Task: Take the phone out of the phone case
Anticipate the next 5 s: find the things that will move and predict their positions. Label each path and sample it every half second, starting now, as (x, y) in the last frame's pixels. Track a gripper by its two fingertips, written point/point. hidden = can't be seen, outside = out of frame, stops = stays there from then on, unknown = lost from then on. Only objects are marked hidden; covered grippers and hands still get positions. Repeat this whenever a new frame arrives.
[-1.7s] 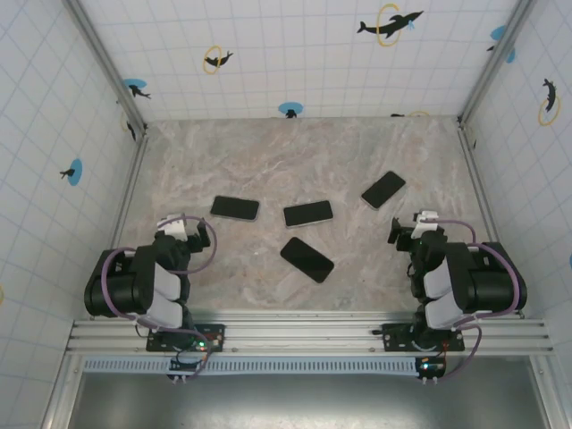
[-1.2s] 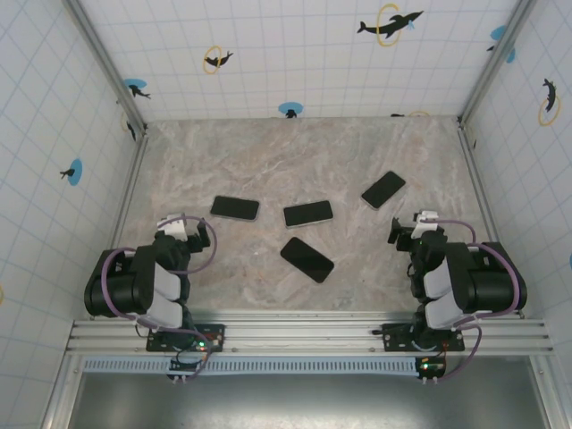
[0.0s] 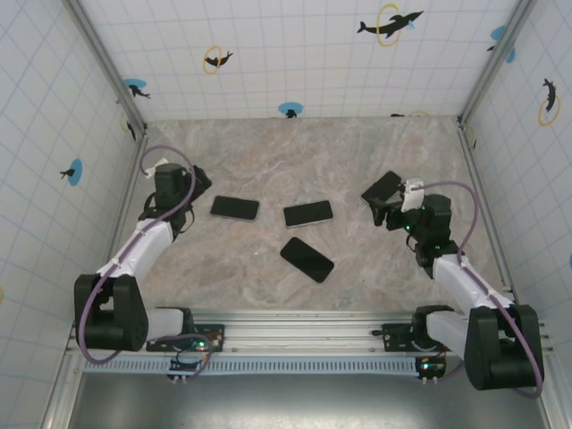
black-screened phone with blue edges: (235, 208) (235, 208) (235, 208) (235, 208) (235, 208) (235, 208) (235, 208) (235, 206) (244, 189) (258, 182) (264, 179)
clear phone case with white ring: (235, 208) (235, 208) (235, 208) (235, 208) (235, 208) (235, 208) (235, 208) (235, 206) (244, 189) (258, 182) (264, 179)
robot's left gripper: (179, 190)/(202, 171) (225, 205)/(244, 181) (236, 218)/(249, 192) (235, 214)/(247, 188) (226, 217)/(236, 192) (227, 221)/(238, 197) (228, 219)/(239, 200) (226, 214)/(240, 197) (228, 190)/(246, 172) (247, 184)/(268, 170) (252, 183)/(273, 170)
robot's right gripper: (370, 200)/(398, 194) (337, 211)/(361, 199) (332, 215)/(356, 204) (330, 220)/(353, 210) (325, 217)/(347, 207) (324, 217)/(345, 208) (324, 219)/(345, 211) (314, 214)/(334, 208) (290, 204)/(309, 202) (274, 197)/(285, 198) (271, 190)/(274, 191)

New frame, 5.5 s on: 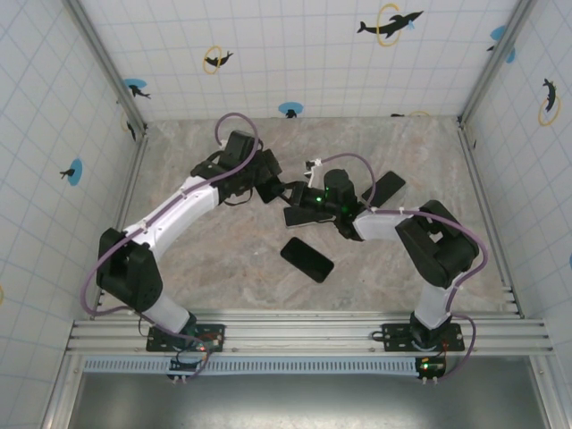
black-screened phone with blue edges: (265, 178) (276, 163) (284, 151) (283, 148) (283, 145) (283, 141) (282, 140) (288, 142) (298, 152) (294, 178) (291, 193)
clear phone case with white ring: (265, 178) (276, 163) (284, 151) (283, 148) (283, 145) (283, 141) (282, 140) (288, 142) (298, 152) (294, 178) (291, 193)
robot's left gripper: (249, 179)/(276, 163) (242, 161)/(262, 144) (263, 143)/(272, 129) (272, 140)/(277, 130) (279, 134)/(280, 130) (280, 126)/(280, 124) (276, 124)/(276, 123) (276, 133)/(277, 125) (258, 123)/(275, 124) (272, 154)/(283, 175) (282, 200)/(286, 221)
robot's right gripper: (273, 188)/(274, 189) (285, 176)/(286, 177) (292, 166)/(293, 167) (293, 161)/(293, 162) (291, 163)/(291, 164) (292, 157)/(292, 160) (295, 153)/(295, 156) (298, 151)/(298, 152) (314, 157)/(315, 157) (304, 187)/(305, 184) (295, 219)/(295, 216)

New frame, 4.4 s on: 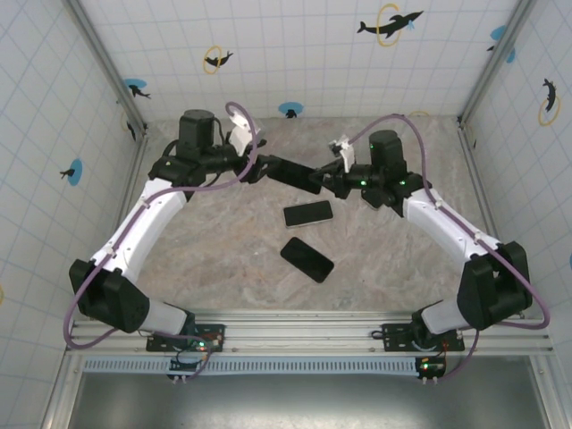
black-screened phone with blue edges: (294, 175) (291, 190) (289, 205) (287, 215) (286, 217) (287, 216) (291, 200) (295, 168) (297, 161) stops
clear phone case with white ring: (294, 175) (291, 190) (289, 205) (287, 215) (286, 217) (287, 216) (290, 200) (295, 168) (297, 161) stops
robot's left gripper: (267, 144)/(280, 162) (283, 195)/(287, 217) (283, 210)/(285, 225) (286, 217)/(286, 226) (286, 225)/(286, 227) (287, 221)/(287, 223) (293, 190)/(295, 191) (294, 160)/(296, 160) (297, 153)/(298, 153) (292, 154)/(293, 152) (293, 152)/(294, 149)
robot's right gripper: (309, 177)/(310, 175) (297, 216)/(297, 213) (296, 221)/(297, 218) (293, 219)/(294, 216) (292, 224)/(292, 221) (297, 224)/(299, 205) (328, 202)/(341, 192) (323, 189)/(330, 190) (314, 186)/(316, 187) (311, 177)/(310, 178) (316, 175)/(315, 175)

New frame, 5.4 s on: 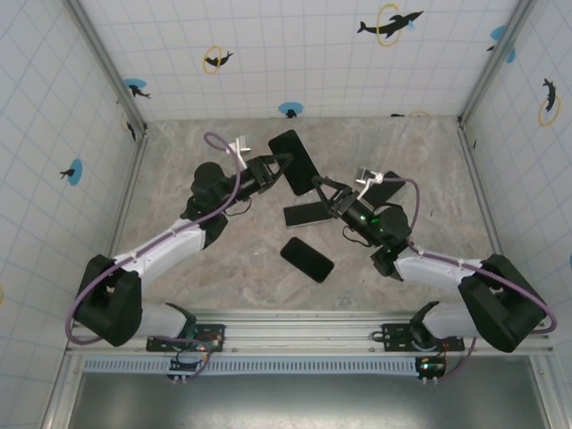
black-screened phone with blue edges: (294, 163) (292, 166) (288, 162) (286, 158) (284, 159) (285, 161) (287, 168) (290, 175) (291, 182) stops
clear phone case with white ring: (294, 163) (292, 166) (288, 162) (286, 158) (284, 159) (285, 161) (287, 168) (290, 175) (291, 182) stops
robot's left gripper: (290, 159)/(291, 157) (286, 158)/(286, 157) (278, 155)/(278, 153) (278, 154)/(278, 152) (276, 154)/(275, 153) (277, 156)/(276, 154) (280, 154)/(280, 152) (287, 166)/(287, 166) (289, 173)/(289, 174) stops
robot's right gripper: (314, 177)/(314, 178) (313, 180)/(313, 182) (297, 190)/(299, 191) (292, 188)/(294, 188) (292, 189)/(292, 189) (292, 192)/(293, 191) (295, 193)/(300, 190) (305, 210)/(308, 201) (302, 215)/(303, 209) stops

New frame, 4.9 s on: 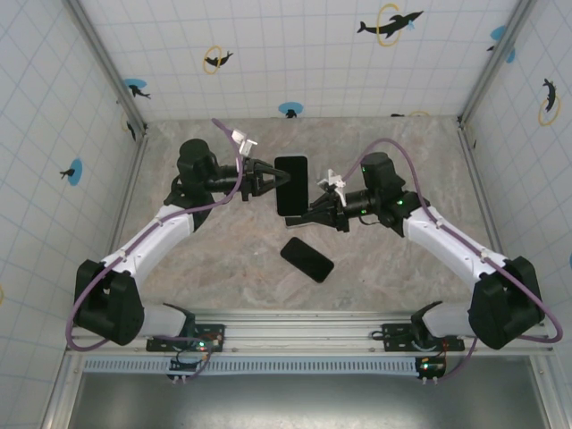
black-screened phone with blue edges: (291, 186) (290, 185) (290, 183) (293, 188) (293, 180) (289, 168) (288, 164) (288, 164) (291, 164) (294, 165) (298, 165)
clear phone case with white ring: (291, 186) (291, 185) (290, 183) (294, 188) (294, 180) (290, 170) (289, 165) (289, 165) (292, 166) (295, 167) (299, 167)
robot's left gripper: (289, 176)/(289, 177) (289, 176)/(289, 177) (288, 173)/(288, 174) (291, 176)/(291, 177) (291, 167)/(291, 168) (283, 157)/(283, 156) (281, 154)/(281, 153) (281, 153)/(281, 152) (282, 152)/(282, 150) (289, 156)/(288, 155) (292, 160)/(292, 154)
robot's right gripper: (302, 217)/(303, 213) (302, 217)/(302, 213) (300, 210)/(301, 206) (301, 202)/(304, 192) (308, 194)/(314, 184) (317, 186)/(322, 183) (315, 185)/(318, 182) (316, 182)/(319, 179) (314, 183)/(317, 181) (305, 183)/(307, 184) (308, 180)/(308, 181)

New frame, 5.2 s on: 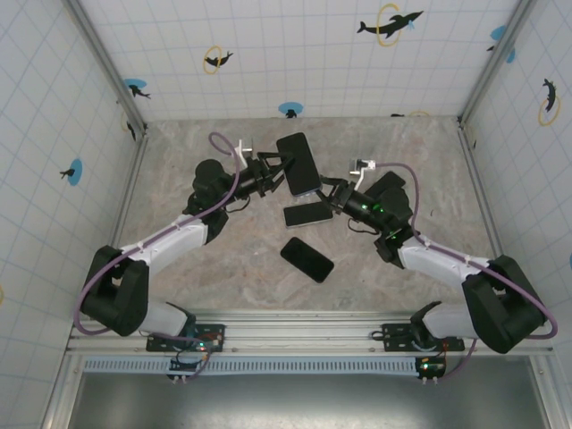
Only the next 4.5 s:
black-screened phone with blue edges: (299, 164) (304, 156) (299, 155) (298, 154) (298, 154) (297, 154) (295, 154) (290, 154) (280, 152) (245, 150)
robot's left gripper: (293, 166)/(292, 156) (282, 180)/(283, 168) (290, 186)/(290, 173) (292, 184)/(292, 171) (292, 184)/(291, 172) (290, 183)/(289, 171) (290, 179)/(289, 167) (288, 170)/(288, 168) (283, 167)/(283, 166) (240, 160)/(240, 158)
robot's right gripper: (309, 179)/(309, 179) (311, 171)/(311, 172) (305, 169)/(305, 170) (304, 167)/(305, 168) (303, 169)/(304, 170) (302, 168)/(303, 169) (300, 171)/(300, 171) (296, 171)/(297, 172) (298, 174)/(299, 175) (300, 175)/(301, 176)

